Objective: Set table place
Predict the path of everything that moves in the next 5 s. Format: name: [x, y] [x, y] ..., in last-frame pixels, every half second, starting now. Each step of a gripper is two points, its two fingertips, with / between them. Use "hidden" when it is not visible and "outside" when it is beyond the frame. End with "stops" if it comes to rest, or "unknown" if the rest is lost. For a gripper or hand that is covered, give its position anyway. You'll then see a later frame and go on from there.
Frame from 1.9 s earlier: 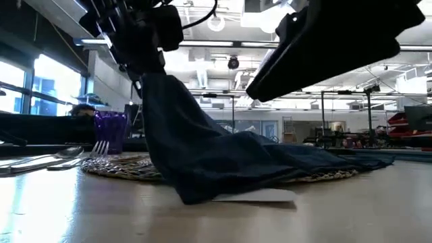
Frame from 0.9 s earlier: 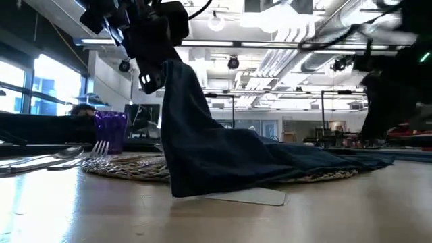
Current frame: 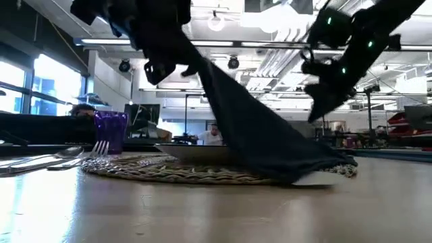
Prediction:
dark blue cloth napkin: [269, 138] [268, 140] [285, 142] [292, 145] [292, 145] [294, 145] [321, 154] [351, 149] [357, 123] [378, 138] [380, 137]
left gripper: [201, 67]/[205, 64] [183, 90]/[188, 86] [186, 86]/[191, 83] [180, 93]/[186, 89] [176, 94]/[181, 91] [174, 95]/[179, 91] [172, 93]/[178, 90] [169, 87]/[174, 83] [167, 79]/[173, 74] [171, 80]/[177, 75] [171, 80]/[177, 76]
right gripper: [308, 122]/[313, 122] [331, 140]/[337, 142] [339, 146]/[345, 147] [340, 128]/[349, 130] [345, 148]/[355, 156] [355, 167]/[364, 175] [373, 171]/[379, 175] outside [416, 47]/[422, 51] [385, 98]/[392, 101] [386, 98]/[393, 100]

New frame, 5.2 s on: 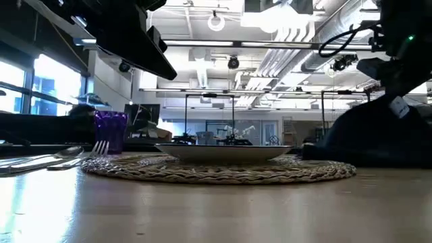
dark blue cloth napkin: [380, 137] [368, 127] [374, 114] [381, 169] [368, 181] [375, 184] [378, 184] [388, 182] [395, 174] [398, 130] [397, 123]
left gripper: [171, 80]/[177, 76] [173, 80]/[178, 76] [173, 80]/[178, 76] [179, 66]/[184, 61] [179, 53]/[184, 47] [184, 70]/[189, 62] [267, 105]/[276, 95] [402, 199]/[419, 186] [361, 209]/[370, 201] [422, 51]/[427, 44] outside
right gripper: [386, 97]/[393, 99] [346, 70]/[353, 73] outside outside outside outside outside outside outside outside outside

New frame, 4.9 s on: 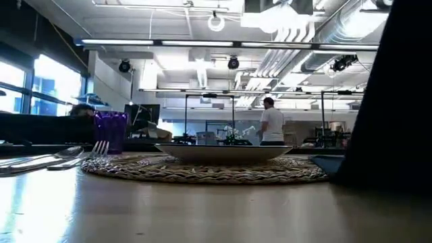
dark blue cloth napkin: [398, 122] [391, 131] [386, 141] [382, 148] [382, 153] [382, 159] [382, 165] [382, 167] [378, 160] [359, 138] [331, 108]
left gripper: outside [331, 84]/[339, 80] [325, 93]/[332, 89] [327, 119]/[333, 115] [321, 123]/[327, 120] [317, 86]/[332, 82] [313, 49]/[338, 45] [311, 42]/[339, 38] [313, 49]/[340, 44] outside outside
right gripper: outside outside outside outside outside outside [391, 140]/[413, 146] [388, 156]/[407, 161] [393, 159]/[405, 162] [381, 130]/[389, 133] [358, 89]/[366, 92]

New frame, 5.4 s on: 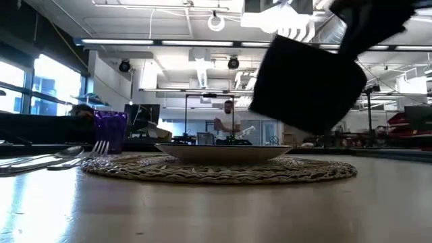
dark blue cloth napkin: [309, 84] [402, 158] [424, 163] [425, 161] [425, 161] [425, 161] [425, 169] [425, 171] [414, 169] [411, 171] [410, 173]

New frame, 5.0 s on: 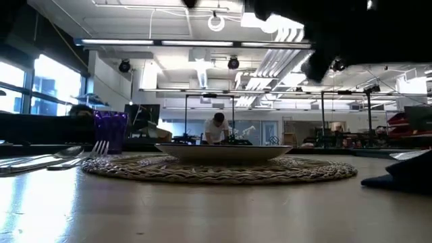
dark blue cloth napkin: [410, 173] [404, 170] [408, 182] [408, 182] [408, 182] [408, 180] [400, 173] [393, 171] [392, 176] [393, 184] [419, 178]
left gripper: [415, 62]/[431, 57] [361, 155]/[369, 149] [426, 119]/[431, 111] [425, 162]/[431, 152] [425, 181]/[431, 171] [424, 192]/[431, 183] [409, 178]/[420, 169] [408, 164]/[420, 154] [422, 141]/[431, 131] [424, 68]/[431, 61] [352, 83]/[365, 77]

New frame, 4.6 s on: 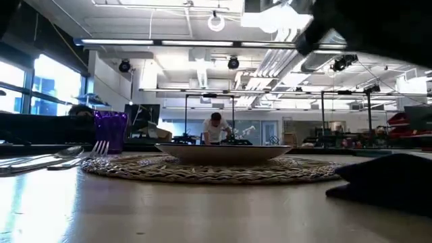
dark blue cloth napkin: [393, 184] [425, 176] [427, 171] [413, 168] [406, 166] [390, 161] stops
left gripper: [425, 68]/[431, 61] [334, 87]/[349, 81] [323, 94]/[338, 88] [322, 89]/[338, 83] [286, 82]/[301, 75] [226, 45]/[235, 43] [214, 38]/[221, 35] [166, 37]/[171, 32] [121, 34]/[125, 28] [106, 35]/[109, 29] [101, 41]/[103, 36]
right gripper: outside outside outside [365, 135]/[371, 140] [391, 134]/[398, 137] [388, 155]/[398, 161] [362, 111]/[367, 115] [339, 72]/[343, 75] [349, 38]/[352, 43] [350, 37]/[353, 43] [345, 46]/[348, 52]

